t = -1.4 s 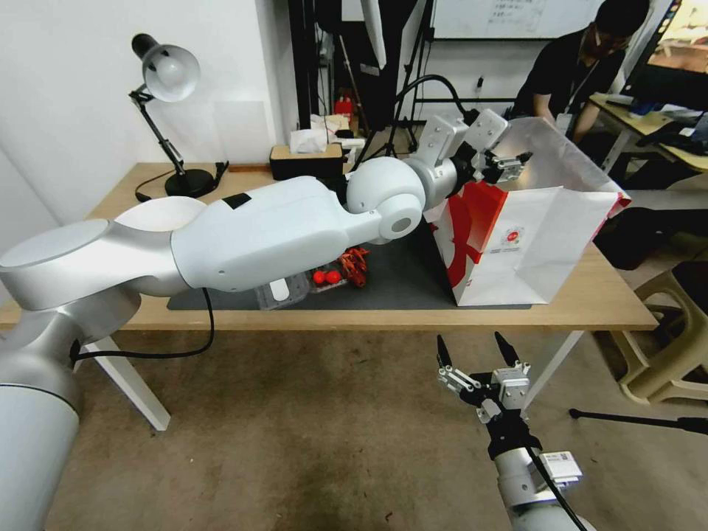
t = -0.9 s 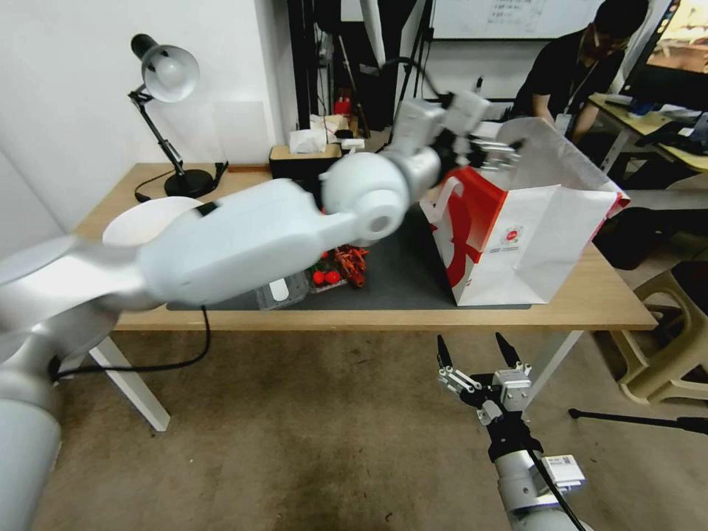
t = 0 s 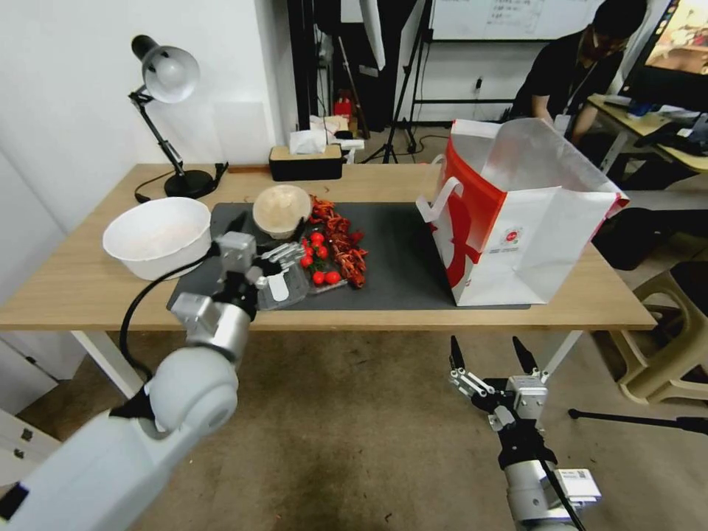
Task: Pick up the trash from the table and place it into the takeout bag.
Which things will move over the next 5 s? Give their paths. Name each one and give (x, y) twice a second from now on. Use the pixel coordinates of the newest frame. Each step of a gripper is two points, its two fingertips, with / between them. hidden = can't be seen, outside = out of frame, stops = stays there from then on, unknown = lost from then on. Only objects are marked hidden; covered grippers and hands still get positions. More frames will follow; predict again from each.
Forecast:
beige paper bowl: (282, 211) (282, 211) (282, 211) (282, 211) (282, 211) (282, 211) (282, 211) (309, 162) (370, 108) (504, 95) (508, 117)
robot's left gripper: (243, 215)/(299, 219) (207, 267)/(262, 261) (237, 257)/(283, 249) (246, 233)/(284, 214) (250, 225)/(279, 197) (253, 233)/(282, 208) (263, 227)/(280, 211) (271, 215)/(274, 211) (287, 158)/(287, 158) (453, 81)/(453, 81) (466, 96)/(476, 104)

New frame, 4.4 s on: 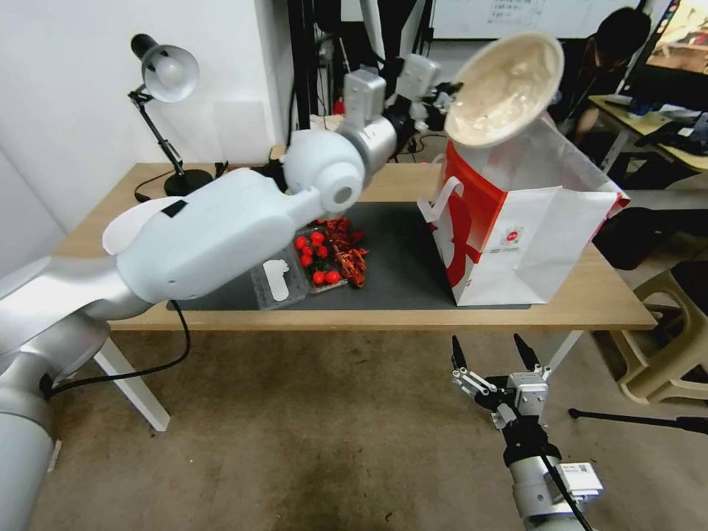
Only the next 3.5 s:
beige paper bowl: (503, 90) (508, 117) hidden hidden hidden hidden hidden hidden
robot's left gripper: (423, 82)/(423, 82) (470, 103)/(475, 107) (393, 100)/(430, 117) (256, 189)/(310, 199) (203, 291)/(258, 292) (187, 322)/(242, 323) (178, 327)/(233, 326) unknown
robot's right gripper: (513, 335)/(454, 338) (516, 337)/(456, 339) (515, 338)/(456, 339) (519, 335)/(458, 335) (537, 329)/(472, 330) (522, 331)/(462, 332) (508, 339)/(454, 342) unknown

